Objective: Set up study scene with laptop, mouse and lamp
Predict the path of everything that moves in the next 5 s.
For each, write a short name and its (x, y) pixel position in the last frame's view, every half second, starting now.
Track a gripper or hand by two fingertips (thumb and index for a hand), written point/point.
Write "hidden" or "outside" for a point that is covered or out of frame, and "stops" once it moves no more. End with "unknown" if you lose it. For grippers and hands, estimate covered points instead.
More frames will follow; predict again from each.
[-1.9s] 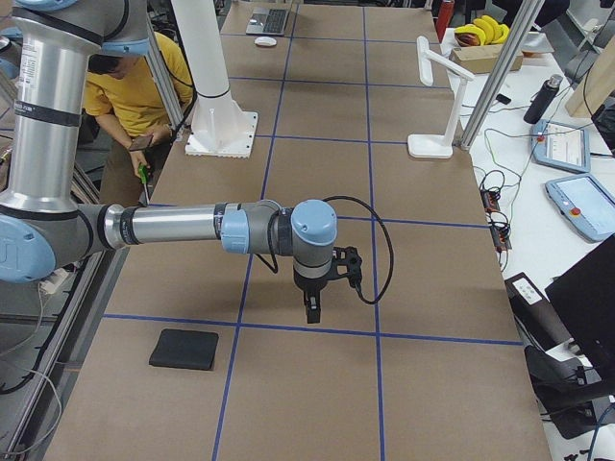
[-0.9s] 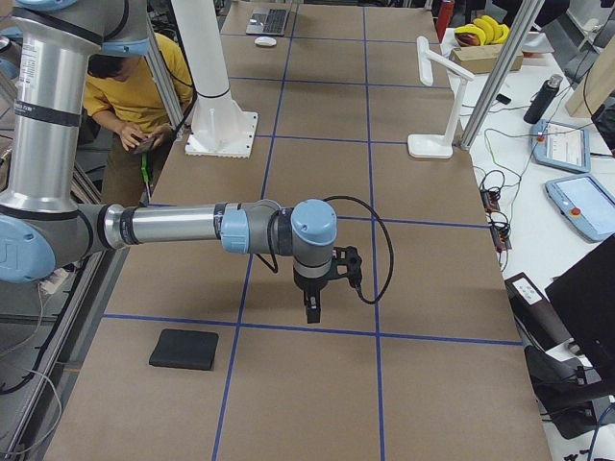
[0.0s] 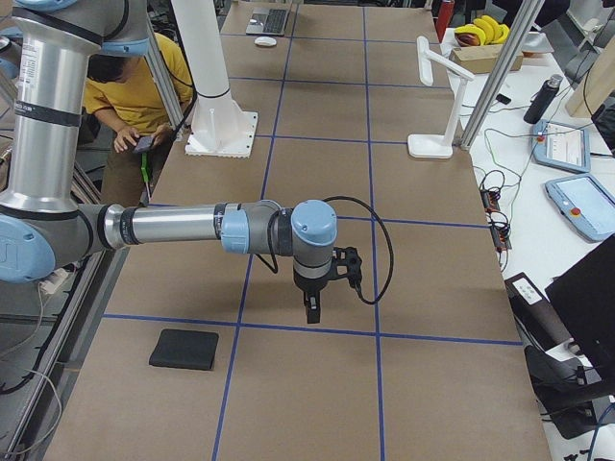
grey laptop: (276, 16) (276, 16) (276, 16) (276, 16) (276, 16) (276, 16) (276, 16) (281, 16) (298, 13) (315, 13) (329, 26)
hand on the left: (137, 135)/(135, 145) (138, 133)/(134, 146) (138, 131)/(133, 147) (139, 131)/(133, 147) (138, 135)/(132, 149) (134, 140)/(132, 150) (134, 141)/(131, 150) (134, 141)/(131, 150) (135, 138)/(131, 149) (135, 138)/(131, 150) (135, 152)/(131, 164)

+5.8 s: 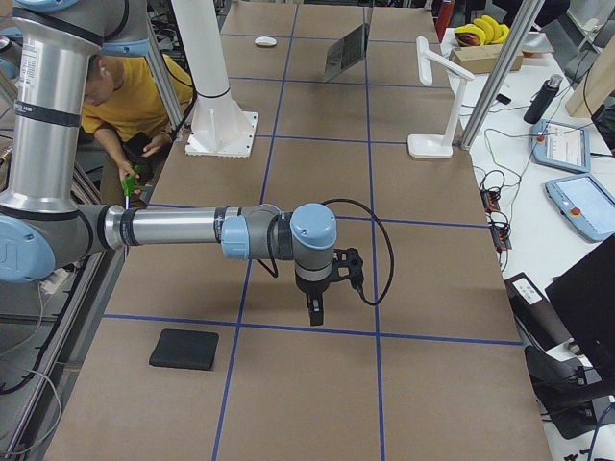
grey laptop: (352, 46) (355, 68) (358, 85) (362, 98) (365, 105) stops
hand on the left: (135, 174)/(131, 185) (100, 185)/(100, 196) (79, 192)/(81, 203) outside outside outside outside outside outside outside outside
hand on the right: (145, 148)/(143, 156) (102, 174)/(100, 182) (75, 189)/(73, 199) outside outside outside outside outside outside outside outside
robot's left gripper: outside (373, 18)/(374, 18) (383, 47)/(385, 47) (389, 65)/(390, 65) (394, 76)/(395, 76) (393, 78)/(396, 78) (387, 74)/(404, 75) (377, 51)/(399, 51) (361, 25)/(379, 25) (356, 11)/(368, 13) outside/(358, 3)
robot's right gripper: (311, 287)/(315, 320) (311, 287)/(315, 320) (311, 287)/(315, 320) (311, 287)/(315, 320) (311, 287)/(315, 320) (311, 287)/(315, 320) (311, 287)/(315, 320) (313, 286)/(318, 319) (311, 291)/(316, 324) (290, 326)/(286, 363) (276, 343)/(260, 379)

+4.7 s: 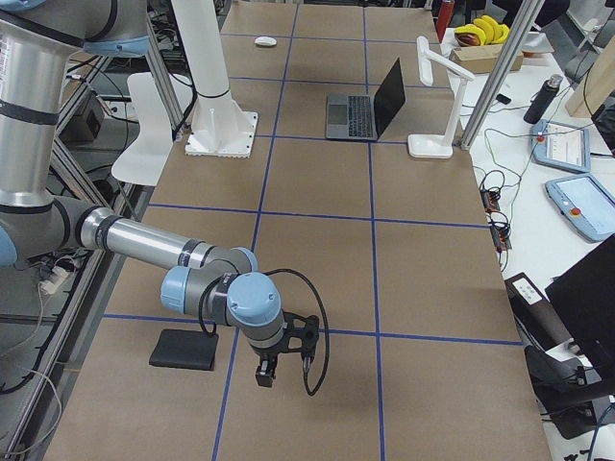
robot's left gripper: (356, 6)/(365, 10) outside outside outside outside stops
robot's right gripper: (280, 337)/(273, 375) (276, 343)/(252, 375) (265, 329)/(229, 345) (229, 343)/(191, 348) (211, 350)/(175, 346) (216, 357)/(182, 352) (213, 359)/(183, 354) (220, 356)/(192, 351) (216, 360)/(192, 356) stops

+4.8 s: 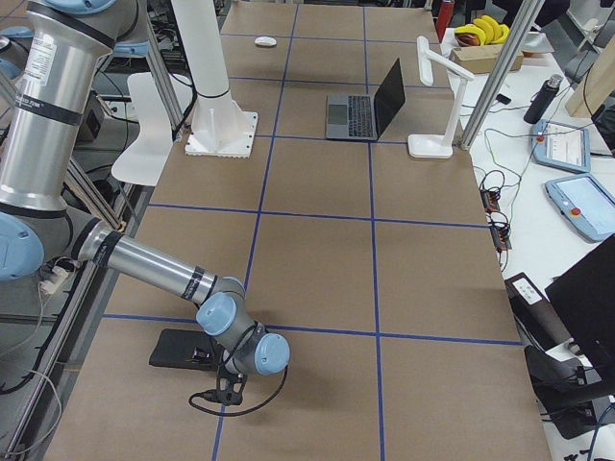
black mouse pad: (184, 349) (183, 349) (185, 347) (187, 345) (189, 344) (222, 320) (266, 292) (315, 262) (338, 225) (342, 186) (335, 161)
robot's right gripper: (213, 362)/(189, 358) (209, 365)/(186, 360) (205, 366)/(185, 362) (200, 364)/(190, 363) (204, 355)/(204, 355) (231, 330)/(231, 330) (281, 292)/(281, 292) (323, 257)/(323, 257) (347, 209)/(347, 209) (344, 162)/(344, 162) (328, 142)/(328, 142)

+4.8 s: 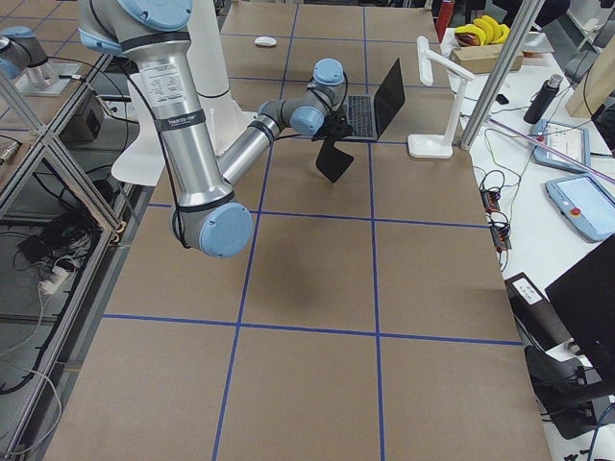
black mouse pad: (333, 160) (337, 163) (348, 162) (360, 161) (365, 162) stops
robot's left gripper: outside outside outside outside outside outside outside outside outside outside (313, 9)/(310, 13)
robot's right gripper: (329, 142)/(329, 142) (340, 146)/(340, 147) (363, 149)/(363, 149) (374, 147)/(374, 147) (377, 149)/(377, 149) (379, 152)/(379, 152) (386, 148)/(373, 152) (388, 150)/(369, 161) (382, 170)/(369, 187) (373, 211)/(367, 233) (361, 246)/(358, 272)

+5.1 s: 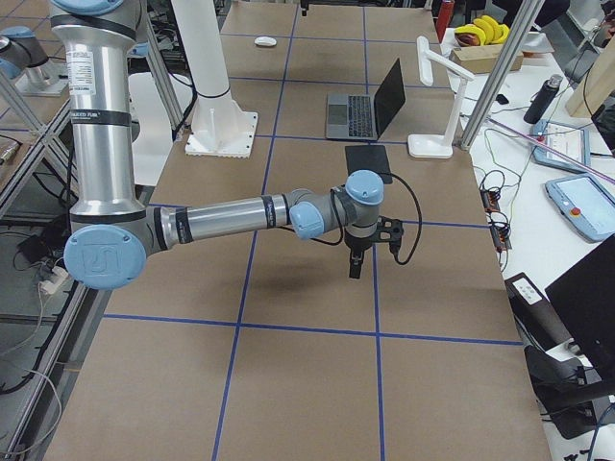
white computer mouse: (265, 41) (265, 41) (265, 41) (265, 41) (264, 42) (264, 42) (263, 39) (261, 36) (265, 39) (278, 49) (286, 57)
robot's left gripper: (308, 13)/(305, 18) (288, 22)/(285, 30) (278, 26)/(274, 34) (270, 35)/(267, 44) (264, 42)/(261, 50) (263, 40)/(260, 48) (262, 42)/(260, 47) (257, 36)/(255, 40) (261, 38)/(259, 41) (274, 52)/(273, 54) (290, 63)/(289, 67)
robot's right gripper: (359, 250)/(355, 276) (351, 261)/(348, 289) (350, 262)/(347, 291) (349, 262)/(346, 290) (351, 260)/(348, 288) (352, 258)/(349, 286) (352, 258)/(350, 286) (352, 259)/(349, 287) (351, 262)/(348, 290) (344, 274)/(341, 305) (325, 297)/(326, 330)

